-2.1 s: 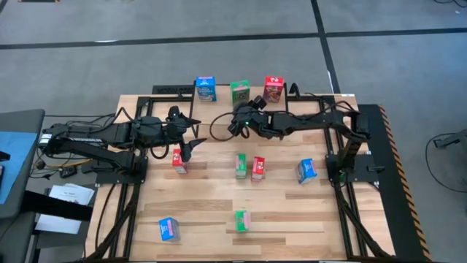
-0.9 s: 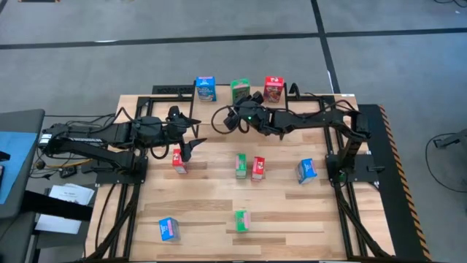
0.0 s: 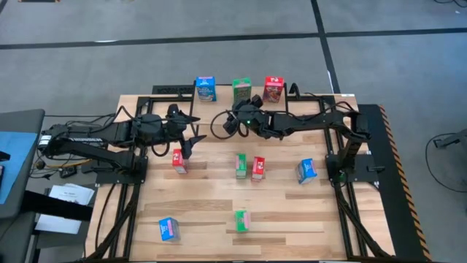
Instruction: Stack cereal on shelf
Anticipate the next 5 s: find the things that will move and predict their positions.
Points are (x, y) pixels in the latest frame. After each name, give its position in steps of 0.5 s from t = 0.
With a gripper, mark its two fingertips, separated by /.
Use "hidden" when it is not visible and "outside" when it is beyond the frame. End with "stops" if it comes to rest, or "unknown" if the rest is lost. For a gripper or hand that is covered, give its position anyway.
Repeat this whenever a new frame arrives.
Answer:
robot's right gripper: (227, 110)/(237, 101) (231, 107)/(240, 98) (229, 104)/(239, 96) (230, 102)/(240, 94) (227, 110)/(237, 100) (242, 114)/(251, 102) (251, 143)/(257, 129) (253, 154)/(261, 147) (251, 167)/(259, 161) (257, 168)/(268, 163) (255, 164)/(267, 162)

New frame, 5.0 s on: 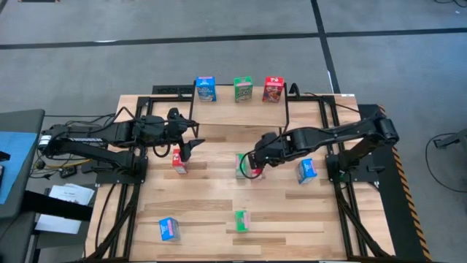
robot's right gripper: (255, 164)/(267, 162) (251, 166)/(263, 164) (255, 163)/(267, 163) (255, 164)/(268, 163) (253, 168)/(265, 167) (257, 169)/(268, 167) (260, 169)/(266, 167) (259, 166)/(264, 164) (261, 164)/(264, 162) (265, 171)/(268, 168) (268, 176)/(271, 164)

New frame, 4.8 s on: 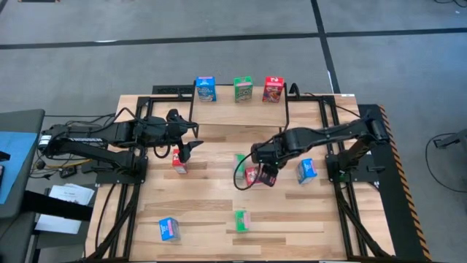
robot's right gripper: (267, 173)/(270, 166) (271, 178)/(271, 163) (269, 176)/(269, 161) (269, 179)/(268, 161) (262, 182)/(260, 164) (263, 181)/(262, 162) (261, 183)/(260, 165) (260, 182)/(259, 164) (261, 183)/(260, 165) (261, 181)/(261, 167) (262, 178)/(263, 170)

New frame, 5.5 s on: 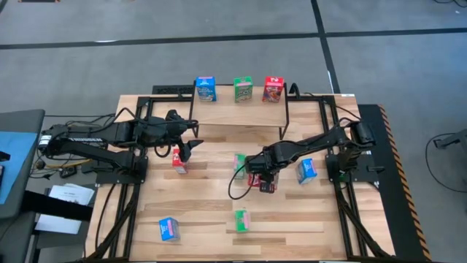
red cereal box: (263, 177) (265, 177) (264, 171) (264, 145) (276, 121) (282, 113) (281, 109) (274, 108) (271, 106) (267, 105) (267, 104)
robot's right gripper: (265, 177)/(265, 172) (267, 176)/(268, 175) (267, 171)/(267, 171) (270, 143)/(270, 143) (280, 118)/(280, 118) (291, 113)/(291, 113) (286, 112)/(287, 112) (277, 111)/(277, 111) (276, 110)/(277, 109) (271, 110)/(275, 109) (268, 111)/(277, 107)

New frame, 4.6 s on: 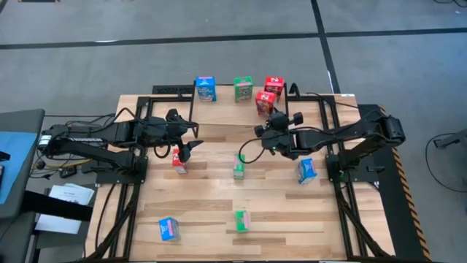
robot's right gripper: (270, 109)/(274, 108) (267, 112)/(277, 108) (271, 113)/(282, 108) (264, 129)/(273, 121) (257, 125)/(266, 118) (256, 119)/(265, 113) (260, 117)/(268, 112) (266, 115)/(274, 110) (260, 120)/(267, 115) (249, 123)/(255, 119) (245, 108)/(251, 103)

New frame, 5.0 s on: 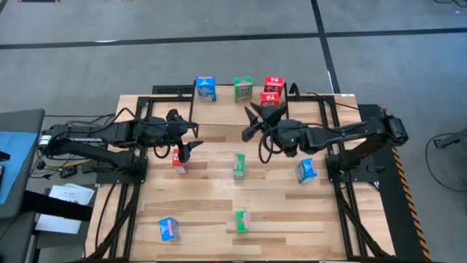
robot's right gripper: (245, 108)/(251, 103) (247, 101)/(254, 98) (244, 109)/(251, 107) (243, 115)/(250, 112) (251, 113)/(259, 111) (255, 110)/(263, 109) (254, 112)/(262, 110) (243, 121)/(250, 117) (252, 127)/(258, 121) (264, 144)/(273, 133) (278, 160)/(286, 149)

